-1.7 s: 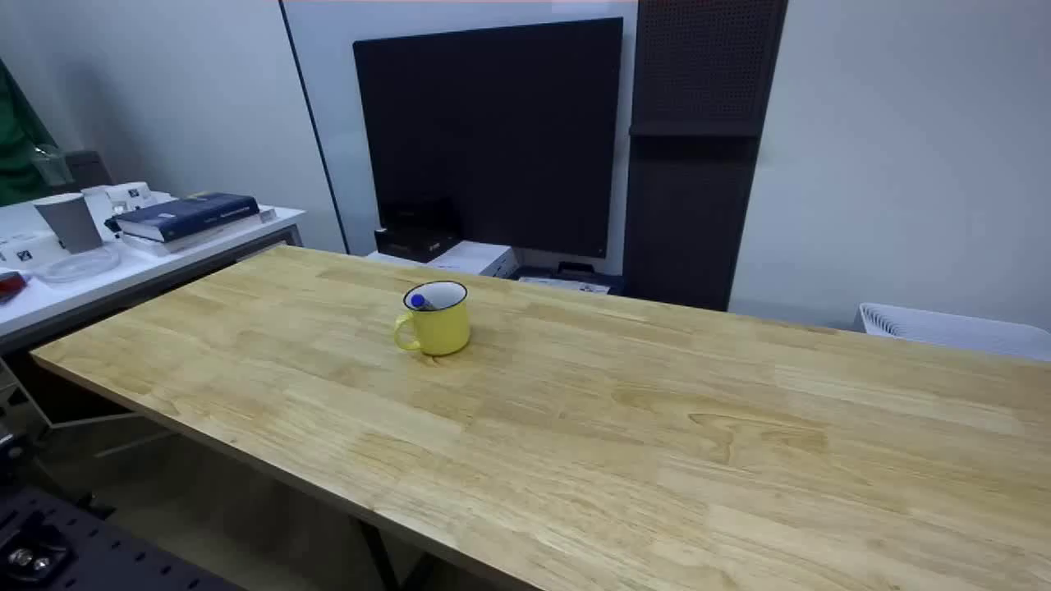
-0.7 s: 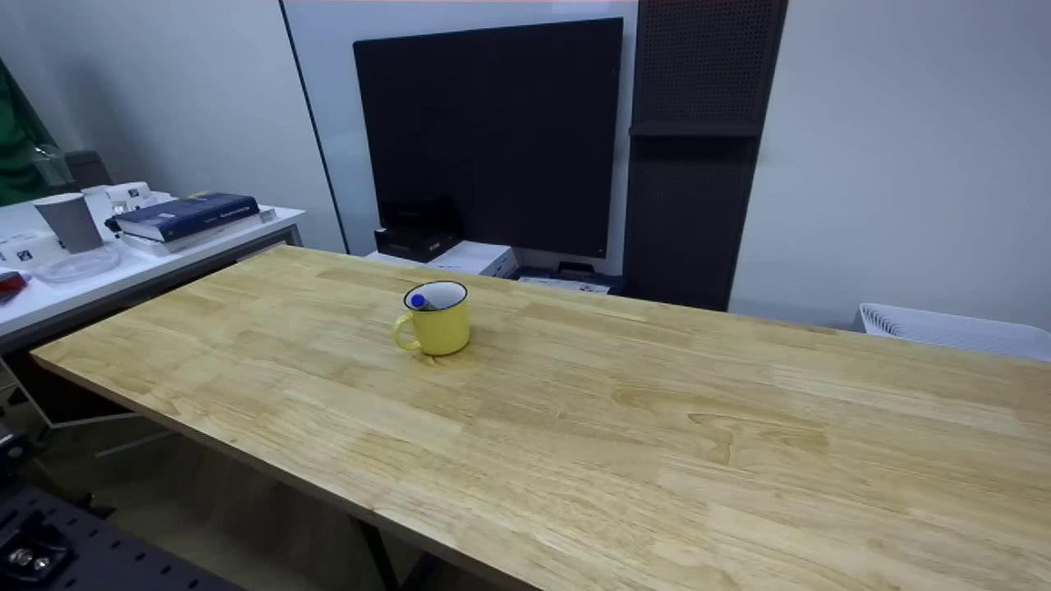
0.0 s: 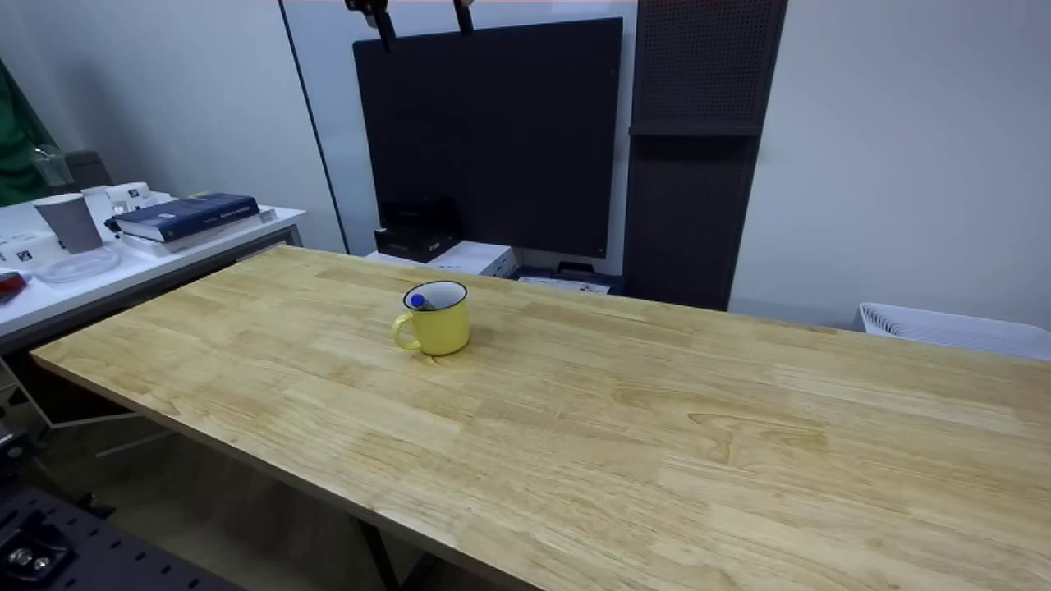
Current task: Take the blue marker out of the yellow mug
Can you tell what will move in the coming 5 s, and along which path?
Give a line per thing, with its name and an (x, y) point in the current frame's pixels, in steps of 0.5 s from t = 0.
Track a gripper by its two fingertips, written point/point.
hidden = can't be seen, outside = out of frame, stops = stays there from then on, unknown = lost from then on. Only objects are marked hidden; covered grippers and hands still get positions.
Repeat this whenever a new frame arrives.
gripper: (467, 36)/(399, 52) (469, 101)/(400, 106) (480, 117)/(419, 136) (446, 185)/(388, 199) (437, 204)/(379, 215) (439, 232)/(381, 240) (440, 276)/(381, 279) (440, 299)/(381, 300) (442, 299)/(383, 300) (449, 299)/(394, 300) (436, 308)/(409, 309)

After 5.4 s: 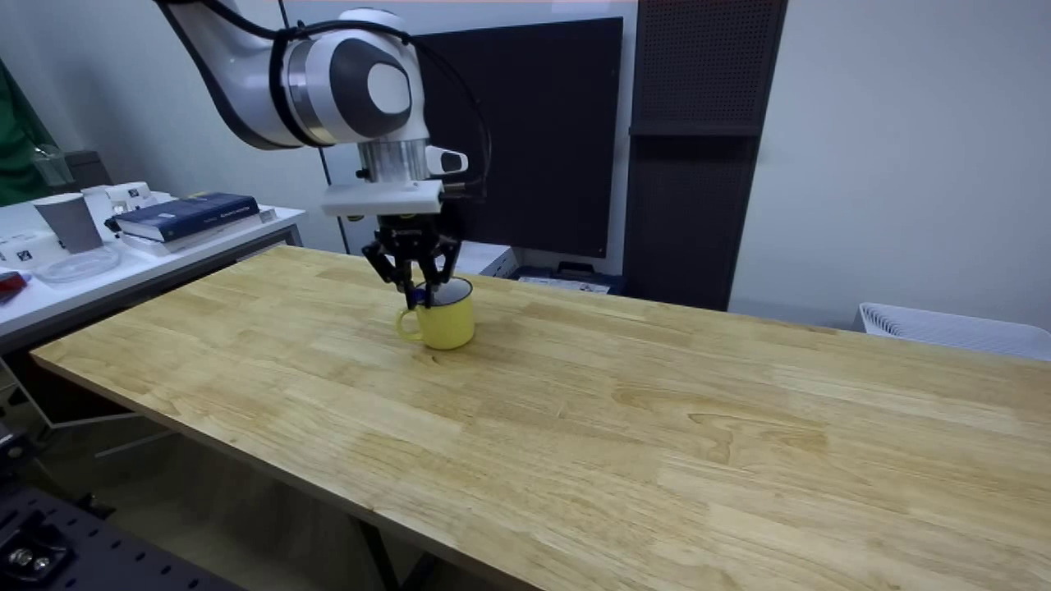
blue marker: (440, 314) (439, 305) (434, 268) (439, 194) (475, 197) (493, 260) (496, 285) (498, 310) (498, 330) (497, 343) (495, 356)
gripper: (431, 307)/(415, 307) (431, 301)/(418, 302) (422, 256)/(408, 257) (420, 176)/(405, 179) (476, 181)/(459, 185) (485, 263)/(469, 265) (499, 257)/(483, 259) (505, 300)/(489, 302) (500, 340)/(485, 341) (500, 347)/(476, 347) (510, 349)/(455, 345)

